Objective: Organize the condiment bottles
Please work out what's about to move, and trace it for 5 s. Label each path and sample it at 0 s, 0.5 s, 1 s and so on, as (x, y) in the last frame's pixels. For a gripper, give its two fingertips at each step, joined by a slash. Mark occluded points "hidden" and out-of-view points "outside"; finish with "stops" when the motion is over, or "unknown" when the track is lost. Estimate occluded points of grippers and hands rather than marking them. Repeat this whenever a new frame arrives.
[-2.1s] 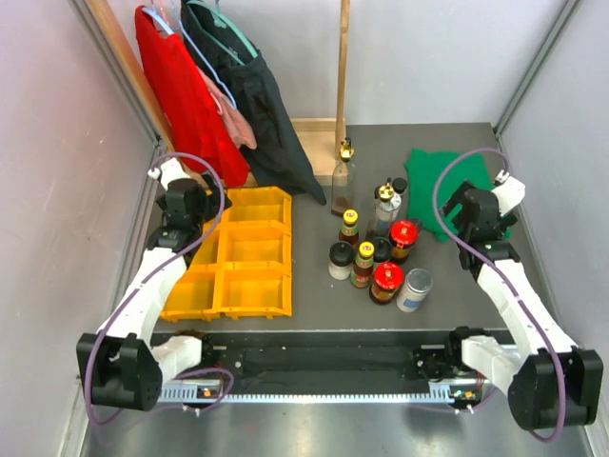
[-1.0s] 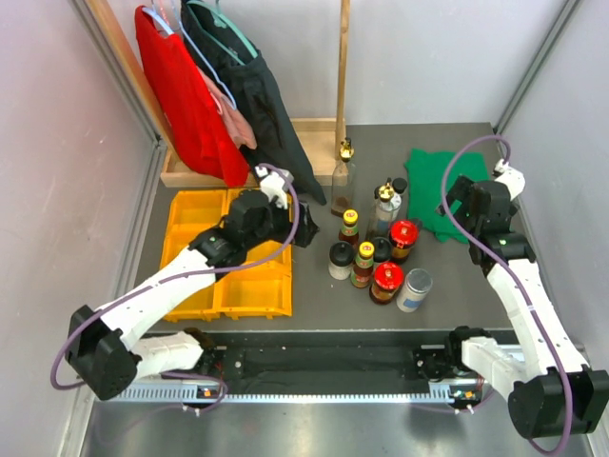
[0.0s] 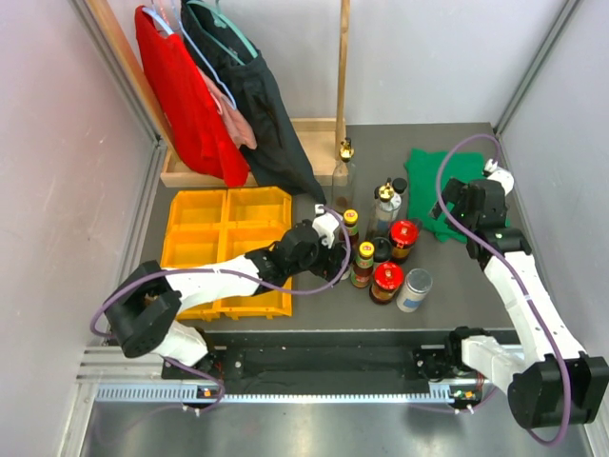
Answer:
black-lid spice jar: (341, 260) hidden hidden hidden hidden (271, 202) (270, 205) (270, 205) (270, 205) hidden (270, 205)
robot's left gripper: (323, 250)/(348, 267) (331, 248)/(352, 262) (326, 247)/(345, 259) (303, 230)/(326, 238) (258, 192)/(283, 190) (252, 197)/(275, 194) (258, 202)/(280, 199) (255, 200)/(285, 196) (258, 196)/(289, 197) (312, 216)/(338, 233) (333, 216)/(357, 236)
robot's right gripper: (437, 207)/(469, 222) (436, 207)/(469, 222) (436, 206)/(469, 221) (435, 206)/(467, 222) (435, 206)/(467, 222) (435, 204)/(467, 220) (436, 201)/(468, 217) (435, 198)/(469, 213) (430, 200)/(464, 214) (424, 208)/(456, 220) (420, 214)/(452, 224)

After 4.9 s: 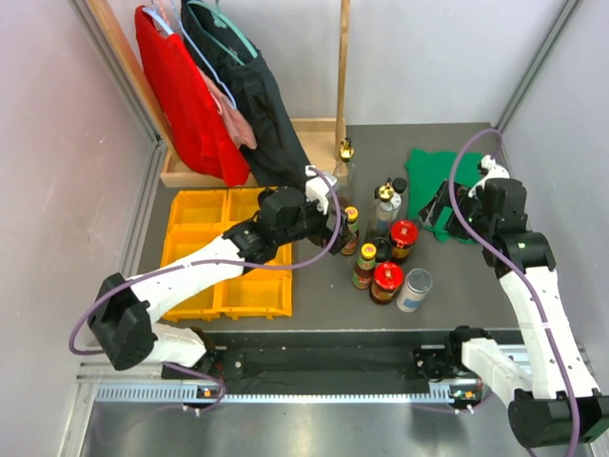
yellow-cap sauce bottle: (364, 266) (364, 266) (364, 266) (354, 266) (341, 267) (332, 270) stops
robot's left gripper: (330, 217)/(355, 236) (351, 230)/(374, 253) (366, 245)/(382, 264) (365, 243)/(374, 251) (345, 246)/(355, 254) (335, 252)/(345, 260) (326, 244)/(350, 266) (324, 240)/(352, 262) (321, 235)/(350, 257) stops
robot's right gripper: (421, 212)/(454, 222) (414, 224)/(445, 234) (414, 223)/(445, 234) (410, 228)/(442, 237) (381, 244)/(414, 244) (364, 249)/(397, 250) (365, 241)/(395, 244) (370, 245)/(401, 249) (367, 252)/(398, 255) (366, 248)/(392, 251) (371, 247)/(392, 250)

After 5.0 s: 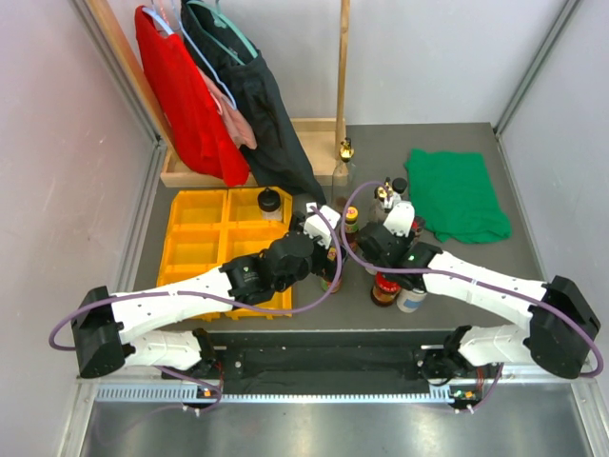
black-lid jar of pale grains: (377, 257) (380, 255) (392, 244) (392, 231) (350, 217) (279, 202) (250, 199) (237, 192) (242, 197) (245, 203) (245, 202)
robot's left gripper: (317, 235)/(347, 256) (316, 234)/(346, 254) (304, 228)/(337, 246) (281, 216)/(319, 225) (232, 211)/(269, 205) (189, 230)/(220, 210) (176, 242)/(205, 218) (177, 244)/(206, 220) stops
robot's right gripper: (371, 247)/(392, 250) (379, 242)/(401, 245) (391, 228)/(415, 229) (399, 221)/(424, 217) (352, 204)/(373, 193) (268, 192)/(286, 178) (236, 193)/(251, 178) (224, 193)/(237, 177) (228, 196)/(241, 180) (233, 203)/(246, 189) (233, 202)/(247, 187)

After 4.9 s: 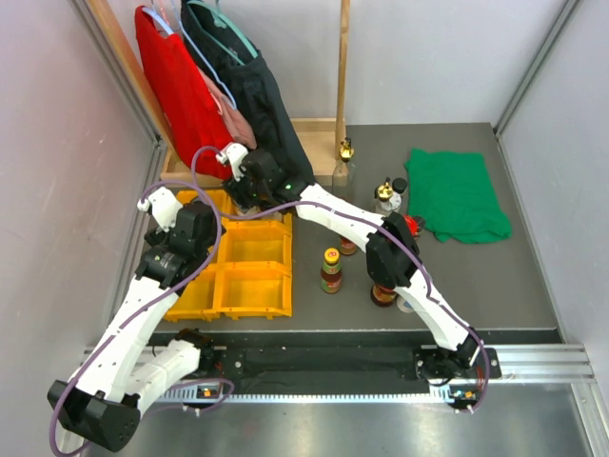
glass bottle with gold spout: (344, 181) (344, 181) (344, 181) (344, 181) (344, 181) (344, 181) (344, 181) (344, 181) (344, 181) (342, 176) (328, 162)
robot's left gripper: (179, 245)/(209, 223) (178, 244)/(208, 223) (189, 233)/(222, 218) (221, 221)/(252, 221) (271, 197)/(299, 202) (316, 164)/(345, 175) (326, 154)/(354, 163) (336, 148)/(359, 154) (347, 149)/(359, 154) (343, 148)/(355, 152) (329, 133)/(342, 137)
robot's right gripper: (234, 202)/(247, 187) (231, 204)/(248, 186) (226, 188)/(248, 166) (261, 193)/(285, 168) (329, 181)/(365, 164) (402, 185)/(444, 184) (427, 177)/(469, 184) (423, 185)/(460, 195) (416, 190)/(452, 199) (415, 191)/(451, 200) (411, 191)/(446, 201)

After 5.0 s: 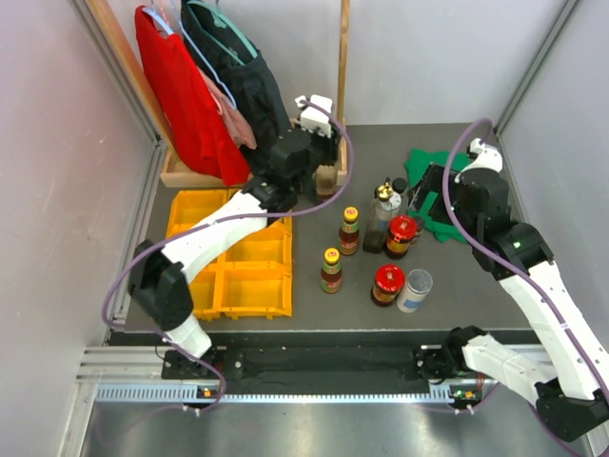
glass bottle with gold spout: (326, 161) (283, 174) (230, 188) (191, 197) (187, 190) (184, 190) hidden hidden (181, 190) stops
robot's left gripper: (325, 129)/(339, 133) (268, 133)/(284, 134) (197, 153)/(214, 150) (165, 156)/(180, 150) (151, 164)/(163, 154) (149, 171)/(159, 161) (155, 176)/(165, 166) (150, 180)/(174, 157) (144, 173)/(171, 148) (141, 173)/(172, 147) (282, 167)/(314, 178)
robot's right gripper: (411, 191)/(445, 200) (410, 191)/(444, 201) (407, 192)/(440, 201) (405, 192)/(438, 202) (406, 192)/(440, 201) (403, 191)/(437, 200) (401, 192)/(435, 201) (400, 192)/(433, 201) (400, 192)/(433, 201) (400, 193)/(433, 203) (417, 198)/(450, 212)

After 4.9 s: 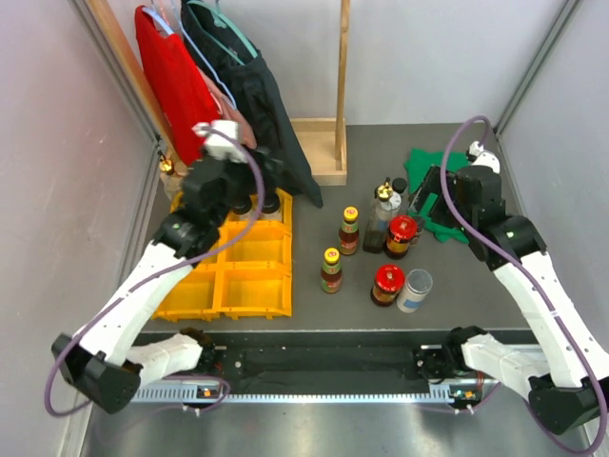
gold-spout bottle with dark liquid: (380, 219) (380, 219) (380, 219) (379, 221) (378, 230) (377, 230) (377, 212) (341, 188) (284, 167) hidden hidden
robot's left gripper: (242, 160)/(277, 162) (340, 179)/(362, 199) (374, 190)/(392, 211) (384, 190)/(396, 202) (388, 193)/(395, 200) (391, 197)/(399, 205) (386, 180)/(395, 189) (350, 153)/(361, 161) (267, 130)/(283, 131) (181, 145)/(195, 138) (157, 155)/(167, 146)
robot's right gripper: (412, 197)/(445, 209) (424, 200)/(457, 214) (425, 200)/(458, 213) (428, 201)/(461, 215) (428, 201)/(461, 215) (428, 202)/(461, 216) (427, 202)/(460, 216) (426, 202)/(459, 216) (425, 202)/(458, 216) stops

